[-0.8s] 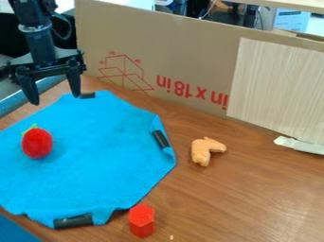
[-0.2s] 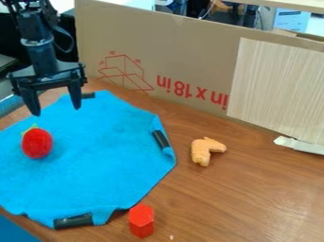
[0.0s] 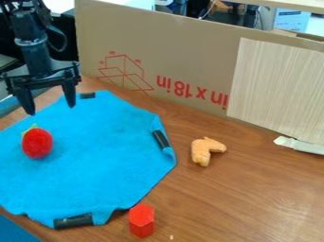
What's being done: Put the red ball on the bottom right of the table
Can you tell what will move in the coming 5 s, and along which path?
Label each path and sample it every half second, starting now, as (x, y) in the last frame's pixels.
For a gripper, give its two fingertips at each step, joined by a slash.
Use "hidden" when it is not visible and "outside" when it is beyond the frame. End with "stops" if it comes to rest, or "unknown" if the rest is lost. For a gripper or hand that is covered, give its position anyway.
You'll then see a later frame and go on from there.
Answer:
red plush ball: (37, 142) (37, 142) (37, 143) (37, 144) (41, 138) (59, 138) (94, 153) (130, 170) (167, 188) (191, 194) (206, 193)
black robot gripper: (31, 115)/(72, 107) (24, 123)/(64, 115) (20, 134)/(58, 127) (22, 149)/(54, 144) (27, 146)/(57, 141) (45, 146)/(76, 142) (79, 161)/(111, 157) (116, 177)/(148, 174) (152, 194)/(185, 192) (175, 201)/(210, 197) (189, 202)/(227, 195)

